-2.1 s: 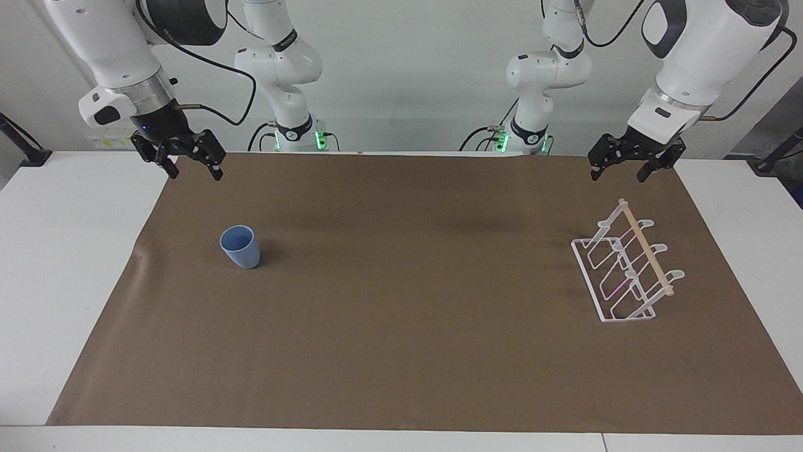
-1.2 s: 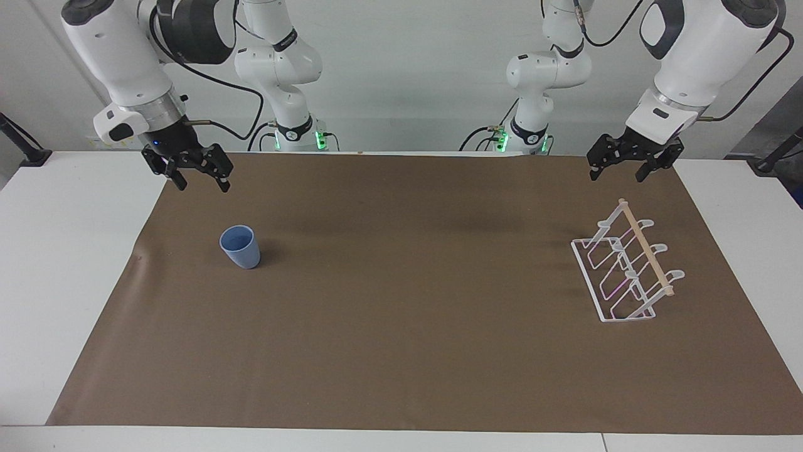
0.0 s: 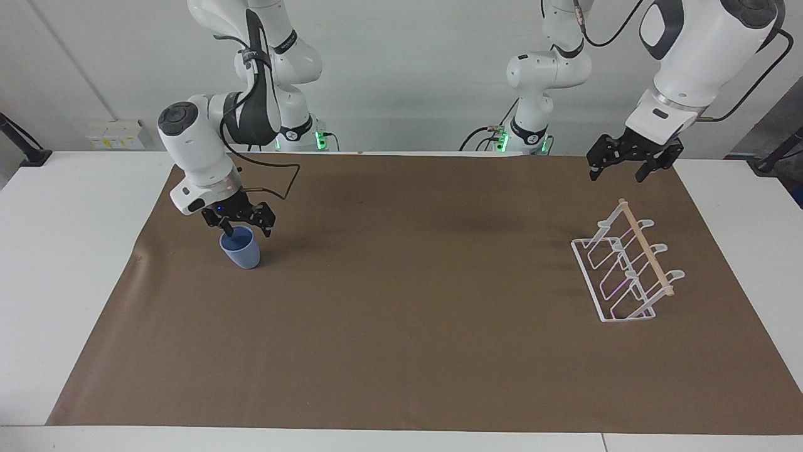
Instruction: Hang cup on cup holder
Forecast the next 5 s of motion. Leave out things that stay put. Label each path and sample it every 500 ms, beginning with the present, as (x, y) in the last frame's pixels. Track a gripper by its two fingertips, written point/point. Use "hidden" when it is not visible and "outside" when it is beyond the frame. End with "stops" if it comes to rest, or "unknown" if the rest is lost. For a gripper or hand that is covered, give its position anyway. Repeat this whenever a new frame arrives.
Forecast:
blue cup: (241, 247) (241, 247) (241, 247) (246, 246) (257, 248) (288, 254) (343, 249) (400, 233) (441, 211) (467, 189) (475, 179)
robot's left gripper: (595, 177)/(638, 178) (595, 178)/(638, 179) (595, 178)/(637, 179) (595, 178)/(638, 178) (595, 178)/(638, 178) (592, 178)/(635, 178) (578, 180)/(611, 172) (567, 189)/(575, 170) (530, 198)/(531, 178) (497, 206)/(499, 185) (492, 206)/(495, 184)
robot's right gripper: (233, 234)/(267, 234) (240, 237)/(273, 237) (246, 239)/(272, 240) (260, 241)/(262, 241) (261, 242)/(263, 242) (295, 247)/(297, 247) (345, 241)/(347, 240) (401, 221)/(402, 219) (443, 199)/(444, 197) (470, 172)/(471, 170) (476, 166)/(477, 164)

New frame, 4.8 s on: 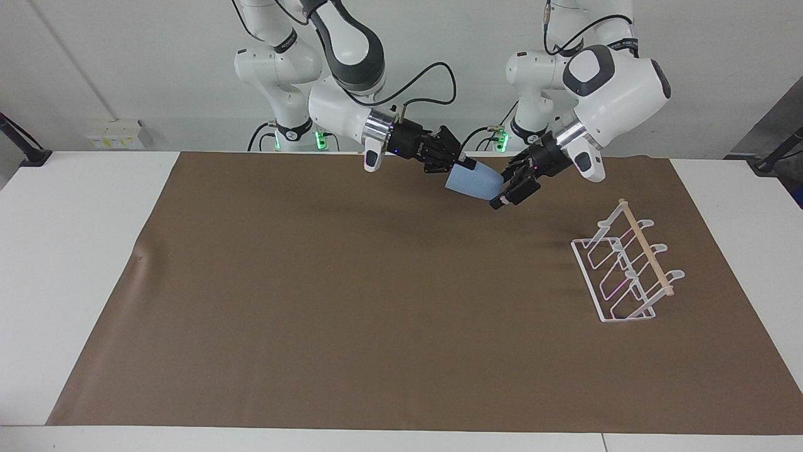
blue cup: (474, 181) (477, 177) (475, 179) (475, 179) (478, 178) (490, 181) (533, 195) (579, 217) (620, 245) (652, 272) (657, 277)
robot's left gripper: (493, 206)/(495, 185) (489, 202)/(493, 180) (487, 197)/(492, 176) (486, 196)/(489, 180) (482, 193)/(486, 178) (502, 198)/(505, 183) (547, 209)/(554, 195) (592, 228)/(604, 214) (632, 252)/(650, 238) (661, 281)/(682, 266) (666, 284)/(687, 269)
robot's right gripper: (474, 167)/(475, 166) (477, 165)/(477, 163) (475, 166)/(476, 165) (475, 167)/(475, 165) (466, 175)/(476, 158) (458, 176)/(475, 150) (431, 197)/(462, 166) (388, 215)/(421, 184) (312, 227)/(348, 201) (239, 226)/(283, 216) (210, 215)/(253, 214)

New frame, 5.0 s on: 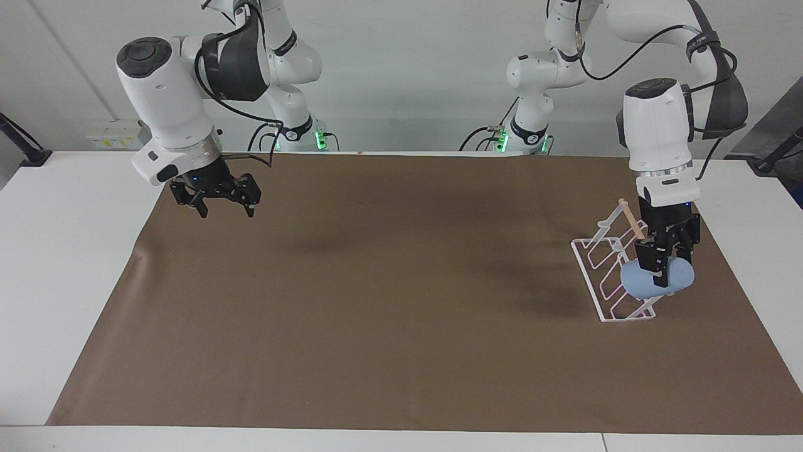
blue cup: (657, 277) (652, 277) (649, 276) (631, 280) (616, 285) stops
robot's left gripper: (665, 285)/(686, 269) (656, 286)/(678, 271) (656, 284)/(678, 270) (648, 282)/(678, 263) (642, 280)/(672, 261) (613, 264)/(640, 243) (624, 217)/(657, 202) (615, 195)/(655, 190) (597, 177)/(641, 179) (589, 181)/(632, 184) (596, 180)/(640, 182)

